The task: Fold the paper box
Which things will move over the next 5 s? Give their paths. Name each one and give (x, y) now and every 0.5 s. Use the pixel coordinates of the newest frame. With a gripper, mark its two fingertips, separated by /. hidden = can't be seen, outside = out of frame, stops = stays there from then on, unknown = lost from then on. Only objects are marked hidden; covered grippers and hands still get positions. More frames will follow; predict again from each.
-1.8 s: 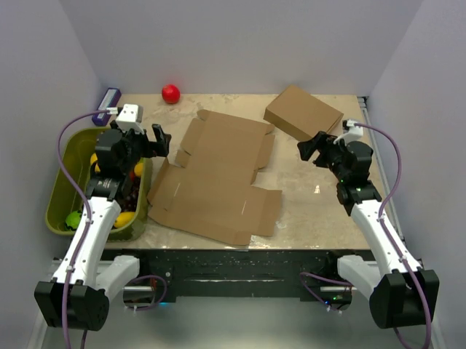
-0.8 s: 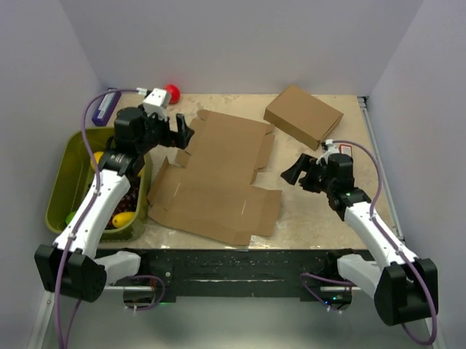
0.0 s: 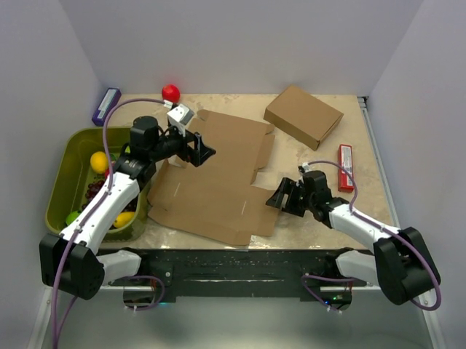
unfolded brown cardboard box: (216, 180) (214, 178) (210, 168) (210, 165) (211, 168) (212, 172) (213, 178) (217, 177) (222, 164) (224, 154) (224, 155)
robot's left gripper: (198, 137)/(215, 150) (200, 138)/(216, 152) (215, 125)/(226, 145) (238, 87)/(242, 114) (252, 108)/(254, 131) (260, 128)/(260, 140) (260, 136)/(260, 137) (262, 131)/(262, 131) (240, 98)/(240, 98) (240, 92)/(240, 92) (239, 96)/(239, 96)
robot's right gripper: (267, 202)/(281, 208) (269, 204)/(272, 205) (269, 169)/(269, 169) (263, 142)/(263, 142) (263, 141)/(263, 141) (263, 145)/(263, 145) (264, 145)/(264, 145) (268, 137)/(289, 122) (290, 140)/(314, 136) (277, 155)/(295, 151) (280, 153)/(285, 151)

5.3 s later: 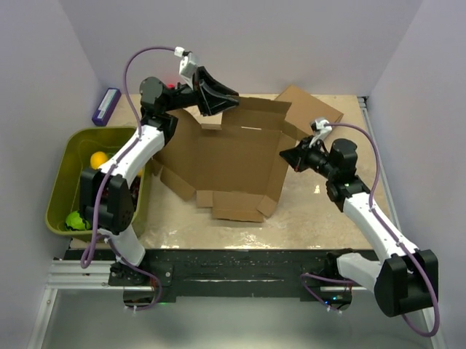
unfolded brown cardboard box: (224, 156) (229, 139) (229, 132) (222, 140) (223, 145) (222, 147) (223, 148) (222, 149) (221, 152) (219, 157) (226, 144)
robot's left gripper: (238, 94)/(238, 101) (207, 62)/(223, 92) (246, 86)/(257, 118) (272, 98)/(277, 126) (276, 102)/(279, 116) (275, 118)/(276, 127) (273, 121)/(274, 124) (271, 120)/(271, 124) (270, 121)/(270, 123) (267, 118)/(267, 118) (250, 78)/(250, 78)
robot's right gripper: (281, 152)/(281, 152) (290, 124)/(290, 124) (277, 131)/(277, 131) (277, 133)/(277, 133) (277, 139)/(277, 139) (275, 139)/(276, 139) (276, 140)/(276, 140) (274, 140)/(274, 140) (274, 140)/(274, 140) (267, 143)/(289, 131) (285, 139)/(313, 138)

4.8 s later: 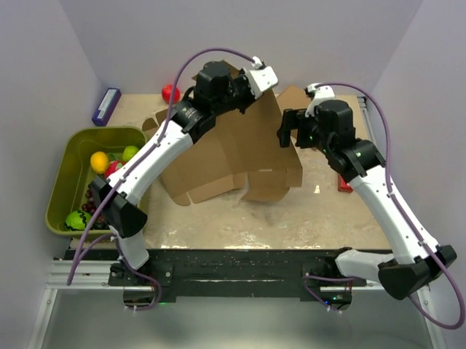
unfolded brown cardboard box: (226, 142) (228, 147) (243, 149) (248, 175) (251, 186) (252, 189) (254, 190) (248, 184) (236, 176) (244, 184) (244, 185)
robot's left gripper: (261, 88)/(261, 88) (237, 72)/(237, 72) (232, 83)/(232, 83) (220, 120)/(220, 120) (220, 135)/(220, 135) (220, 137)/(220, 137) (220, 141)/(220, 141) (220, 128)/(220, 128) (215, 119)/(215, 119) (215, 126)/(215, 126) (213, 126)/(213, 126)
robot's right gripper: (279, 132)/(306, 128) (282, 158)/(308, 160) (283, 158)/(306, 164) (267, 144)/(285, 152) (258, 132)/(267, 149) (257, 121)/(261, 140) (254, 123)/(258, 141) (265, 125)/(275, 141) (257, 126)/(279, 117) (243, 130)/(256, 108) (237, 125)/(241, 108)

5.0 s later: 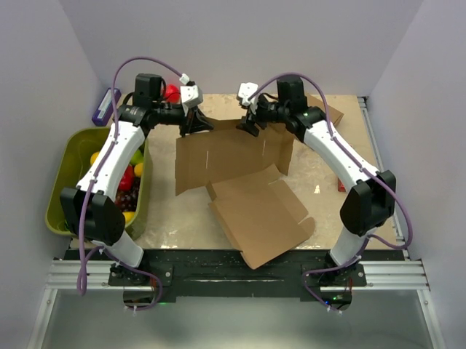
unfolded brown cardboard box: (244, 185) (240, 187) (234, 191) (231, 181) (233, 185) (234, 186) (235, 186) (236, 187) (240, 189) (210, 190) (210, 191)
robot's left gripper: (214, 126)/(214, 126) (213, 127)/(213, 127) (202, 109)/(211, 129) (189, 98)/(204, 122) (195, 100)/(209, 120) (206, 103)/(215, 116) (213, 111)/(215, 114) (218, 115)/(218, 115) (217, 119)/(217, 119) (215, 121)/(215, 121) (213, 123)/(213, 123)
robot's right gripper: (237, 126)/(242, 108) (237, 127)/(238, 122) (241, 130)/(241, 130) (249, 127)/(249, 127) (250, 129)/(250, 129) (250, 129)/(250, 129) (251, 130)/(251, 130) (252, 129)/(252, 129) (244, 131)/(256, 121) (222, 149)/(230, 144) (230, 146)/(246, 140)

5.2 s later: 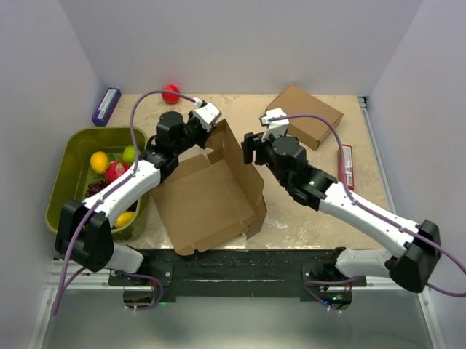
unfolded brown cardboard box: (212, 191) (215, 190) (217, 203) (219, 209) (219, 210) (218, 209) (217, 207) stops
robot's left gripper: (216, 125)/(216, 125) (211, 122)/(211, 122) (205, 135)/(205, 135) (199, 141)/(199, 141) (197, 145)/(197, 145) (194, 148)/(194, 148) (190, 152)/(195, 153) (189, 158)/(207, 164) (197, 117)/(215, 120) (201, 127)/(217, 130) (209, 132)/(212, 132)
robot's right gripper: (242, 142)/(263, 136) (223, 158)/(238, 155) (215, 167)/(234, 169) (228, 157)/(241, 171) (244, 141)/(248, 160) (238, 137)/(241, 154) (234, 144)/(235, 152) (231, 148)/(234, 157) (247, 133)/(257, 147) (252, 134)/(263, 145) (248, 139)/(260, 149)

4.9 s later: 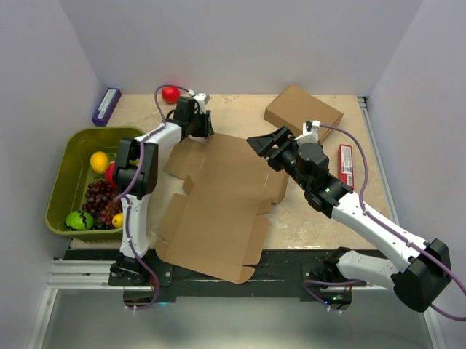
unfolded brown cardboard box: (220, 204) (221, 205) (224, 206) (223, 209) (224, 213) (229, 216) (241, 214) (240, 208) (239, 190) (240, 187) (243, 189)
robot's left gripper: (207, 132)/(213, 132) (209, 133)/(209, 133) (210, 127)/(210, 127) (207, 133)/(207, 133) (206, 136)/(206, 136) (204, 141)/(205, 141) (196, 138)/(214, 147) (202, 150)/(220, 153) (195, 134)/(212, 135) (198, 146)/(212, 146) (200, 155)/(214, 154)
robot's right gripper: (249, 139)/(260, 149) (244, 142)/(255, 153) (235, 146)/(242, 163) (250, 136)/(252, 158) (253, 140)/(254, 160) (248, 150)/(249, 155) (244, 152)/(244, 152) (243, 154)/(243, 154) (242, 143)/(242, 143) (246, 150)/(246, 150) (248, 151)/(248, 151)

